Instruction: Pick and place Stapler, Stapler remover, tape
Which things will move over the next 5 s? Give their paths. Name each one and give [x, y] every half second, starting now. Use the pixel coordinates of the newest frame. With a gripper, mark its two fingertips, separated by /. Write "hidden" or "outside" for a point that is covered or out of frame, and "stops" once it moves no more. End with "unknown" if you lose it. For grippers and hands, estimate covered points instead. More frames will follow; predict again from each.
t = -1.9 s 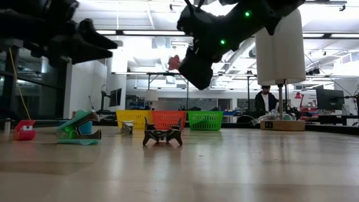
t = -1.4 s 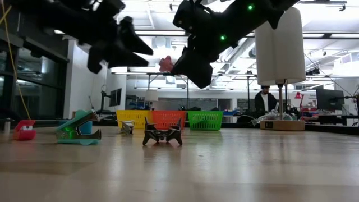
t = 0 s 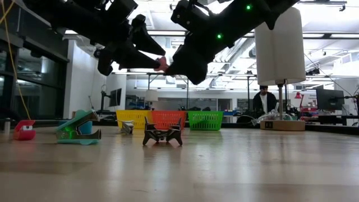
pink staple remover: [162, 65] [162, 63] [161, 61] [160, 59] [160, 63] [155, 70] [137, 88] [138, 97] [138, 105] stops
robot's left gripper: [164, 55]/[159, 66] [165, 55]/[159, 66] [163, 58]/[160, 64] [163, 58]/[161, 63] [162, 59]/[160, 64] [151, 63]/[151, 68] [135, 85]/[137, 88] [134, 97]/[136, 99] [136, 103]/[138, 105] stops
robot's right gripper: [168, 71]/[170, 68] [166, 68]/[168, 65] [166, 66]/[167, 62] [165, 65]/[167, 62] [165, 64]/[171, 55] [189, 58]/[198, 48] [194, 68]/[204, 60] [193, 68]/[204, 61] [193, 69]/[203, 61] stops

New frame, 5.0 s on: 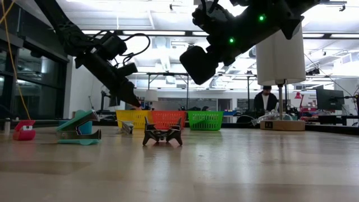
robot's left gripper: [136, 104]/[139, 106] [135, 103]/[140, 106] [145, 90]/[147, 92] [153, 83]/[150, 83] [160, 70]/[160, 73] [158, 58]/[154, 63] [150, 49]/[141, 54] [148, 39]/[139, 44] stops
robot's right gripper: [191, 70]/[201, 63] [189, 71]/[199, 64] [182, 75]/[192, 69] [161, 60]/[172, 68] [158, 33]/[169, 49] [149, 39]/[167, 59] [150, 100]/[173, 111] [150, 112]/[173, 121] [144, 131]/[170, 140] [146, 133]/[171, 140] [143, 125]/[170, 135]

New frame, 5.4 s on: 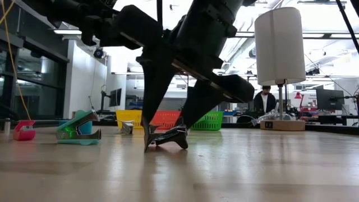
black staple remover: [165, 135] [165, 135] [165, 135] [173, 136] [175, 136] [176, 136] [176, 136] [176, 136] [176, 136] [175, 136] [170, 136]
robot's left gripper: [148, 40]/[139, 44] [148, 40]/[139, 44] [148, 40]/[139, 44] [148, 40]/[139, 45] [147, 42]/[138, 47] [146, 44]/[137, 48] stops
robot's right gripper: [146, 126]/[174, 136] [141, 124]/[169, 134] [141, 130]/[169, 139] [146, 141]/[171, 146] [160, 95]/[179, 102] [200, 66]/[219, 78] [199, 80]/[221, 92] [162, 109]/[210, 124] [151, 149]/[201, 150] [146, 161]/[190, 152] [175, 169]/[212, 154]

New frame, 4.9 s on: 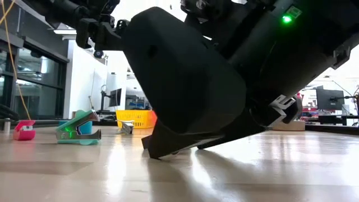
black staple remover: [171, 136] [169, 136] [168, 137] [167, 137] [162, 137] [168, 127] [171, 79] [161, 43] [146, 17] [138, 8] [136, 8]
robot's left gripper: [145, 46]/[135, 50] [145, 47]/[134, 51] [145, 47]/[135, 51] [145, 47]/[134, 50] [145, 47]/[134, 51] [144, 47]/[134, 51] [147, 39]/[136, 42] [146, 23]/[129, 28] [142, 9]/[120, 18] [144, 11]/[125, 20] [142, 13]/[128, 19]
robot's right gripper: [170, 169]/[209, 155] [186, 167]/[211, 141] [175, 172]/[197, 144] [170, 178]/[189, 153] [176, 176]/[186, 161] [180, 153]/[187, 145] [168, 83]/[175, 78] [159, 56]/[166, 52] [140, 21]/[146, 18] [136, 18]/[142, 14] [136, 17]/[142, 14]

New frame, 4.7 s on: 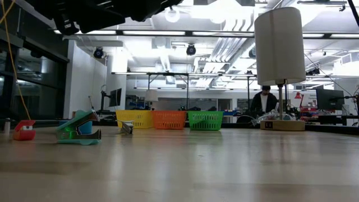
black staple remover: [136, 8] [135, 9] [135, 9] [135, 10] [139, 14] [142, 41] [142, 72] [140, 95] [139, 104] [139, 106] hidden
robot's left gripper: [144, 12]/[125, 20] [140, 14]/[130, 19] [139, 15]/[132, 18] [138, 15]/[133, 18] [139, 17]/[134, 19] [141, 46]/[139, 49] [139, 72]/[138, 75] [138, 95]/[138, 97] [135, 103]/[136, 104] stops
robot's right gripper: [136, 17]/[142, 14] [136, 17]/[142, 14] [138, 21]/[144, 17] [138, 21]/[144, 17] [141, 17]/[152, 11] outside [157, 32]/[169, 30] [164, 71]/[175, 69] [169, 74]/[180, 72] stops

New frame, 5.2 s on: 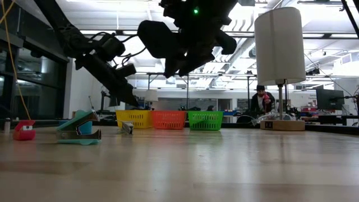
robot's left gripper: [134, 102]/[138, 106] [143, 94]/[145, 96] [138, 77]/[140, 79] [110, 86]/[109, 88] [94, 99]/[90, 99] [76, 111]/[70, 110] [78, 122]/[72, 121] [78, 122]/[71, 118] [84, 121]/[77, 118] [84, 128]/[77, 128] [85, 131]/[82, 131]
robot's right gripper: [170, 76]/[181, 74] [202, 71]/[211, 67] [217, 74]/[224, 68] [222, 80]/[229, 77] [230, 81]/[234, 82] [234, 88]/[237, 87] stops

